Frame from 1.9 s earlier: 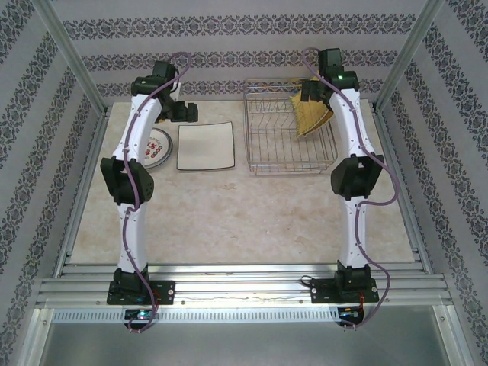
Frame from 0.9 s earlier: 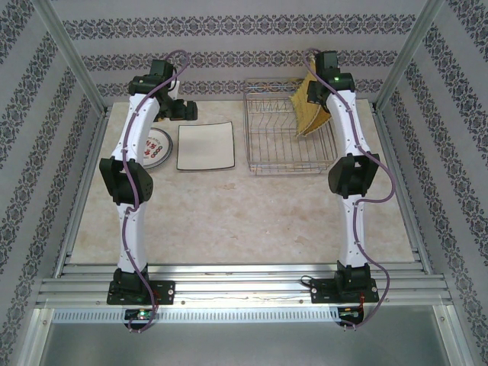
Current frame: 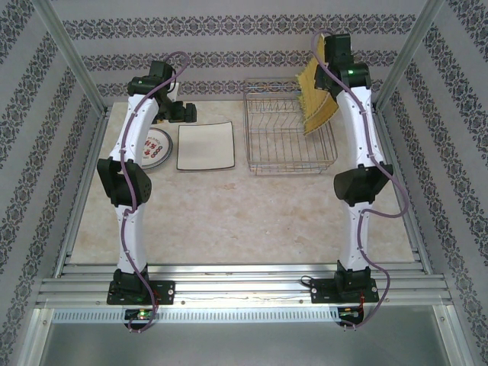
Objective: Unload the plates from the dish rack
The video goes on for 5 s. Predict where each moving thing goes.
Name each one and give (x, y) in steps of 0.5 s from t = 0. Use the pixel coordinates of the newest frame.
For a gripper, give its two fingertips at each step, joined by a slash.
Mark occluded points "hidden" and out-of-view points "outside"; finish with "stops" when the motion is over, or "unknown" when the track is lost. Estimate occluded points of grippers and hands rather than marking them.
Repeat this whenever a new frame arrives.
yellow woven square plate: (313, 81) (276, 82) (258, 102) (246, 95) (239, 95) (233, 96) (211, 98) (200, 115) (199, 129) (202, 133) (205, 138)
robot's left gripper: (164, 121)/(189, 120) (165, 121)/(191, 120) (167, 120)/(193, 119) (197, 109)/(215, 101) (212, 105)/(217, 100) (215, 102)/(215, 101) (201, 106)/(202, 105) (186, 126)/(187, 125) (190, 138)/(191, 136) (195, 147)/(196, 146) (201, 150)/(202, 148)
robot's right gripper: (329, 79)/(332, 80) (300, 87)/(303, 88) (283, 112)/(284, 114) (273, 106)/(274, 108) (262, 103)/(263, 104) (256, 103)/(261, 111) (269, 88)/(292, 95) (287, 103)/(316, 101) (286, 109)/(315, 105) (285, 112)/(314, 108) (283, 114)/(312, 110)

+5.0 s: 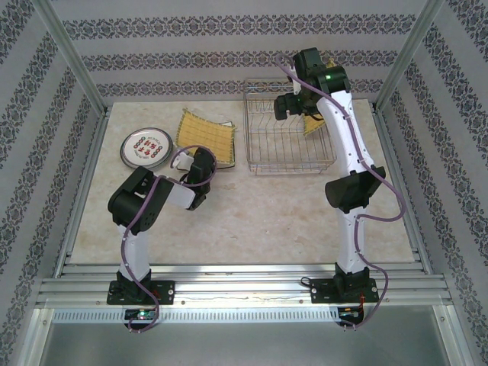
yellow woven square plate: (205, 138) (206, 142) (206, 146) stops
yellow woven square plate: (320, 100) (320, 100) (320, 100) (320, 100) (320, 100) (320, 100) (320, 100) (320, 100) (319, 99) (318, 98) (321, 87)
robot's left gripper: (201, 150)/(202, 148) (202, 153)/(203, 151) (200, 161)/(203, 155) (200, 167)/(207, 155) (198, 175)/(209, 162) (201, 172)/(212, 160) (185, 160)/(208, 147) (147, 120)/(175, 115) (161, 133)/(186, 131) stops
robot's right gripper: (283, 114)/(312, 110) (281, 117)/(309, 113) (281, 116)/(308, 112) (278, 115)/(305, 111) (273, 114)/(299, 111) (274, 114)/(301, 112) (284, 112)/(311, 110) (326, 89)/(355, 92) (328, 95)/(345, 99) (335, 93)/(336, 94) (332, 91)/(334, 92)

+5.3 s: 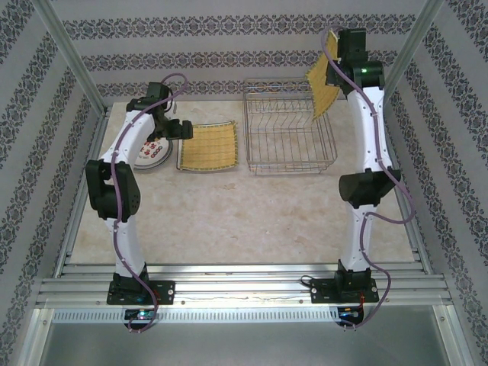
yellow woven square plate: (324, 76) (300, 89) (278, 100) (255, 111) (248, 111) (237, 111) (231, 110) (232, 108) (215, 104) (185, 100) (184, 124)
robot's left gripper: (161, 138)/(187, 136) (160, 138)/(185, 137) (160, 136)/(186, 134) (163, 133)/(189, 132) (185, 124)/(205, 123) (202, 119)/(213, 116) (208, 118)/(209, 117) (209, 115)/(210, 114) (200, 106)/(200, 106) (172, 115)/(173, 114) (178, 138)/(178, 136)
robot's right gripper: (342, 74)/(344, 74) (324, 89)/(326, 90) (293, 117)/(294, 118) (287, 122)/(288, 123) (282, 121)/(282, 122) (269, 124)/(270, 125) (265, 118)/(265, 119) (260, 108)/(266, 118) (277, 107)/(291, 121) (288, 114)/(313, 119) (285, 121)/(312, 122)

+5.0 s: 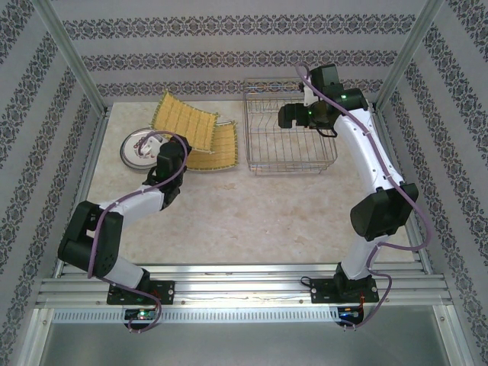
yellow woven square plate: (184, 124) (195, 130) (207, 135) (206, 139) (204, 144) stops
robot's left gripper: (177, 137)/(178, 136) (189, 146)/(190, 145) (200, 149)/(201, 148) (199, 153)/(200, 150) (197, 163)/(200, 155) (197, 166)/(207, 153) (193, 172)/(210, 157) (171, 142)/(201, 139) (129, 176)/(158, 173) (133, 177)/(160, 173) (137, 174)/(163, 171)
robot's right gripper: (285, 121)/(312, 122) (285, 123)/(312, 123) (284, 125)/(311, 125) (283, 129)/(310, 129) (282, 132)/(308, 132) (279, 133)/(305, 133) (279, 132)/(305, 132) (291, 144)/(317, 142) (302, 178)/(330, 174) (322, 158)/(349, 159) (314, 172)/(340, 172)

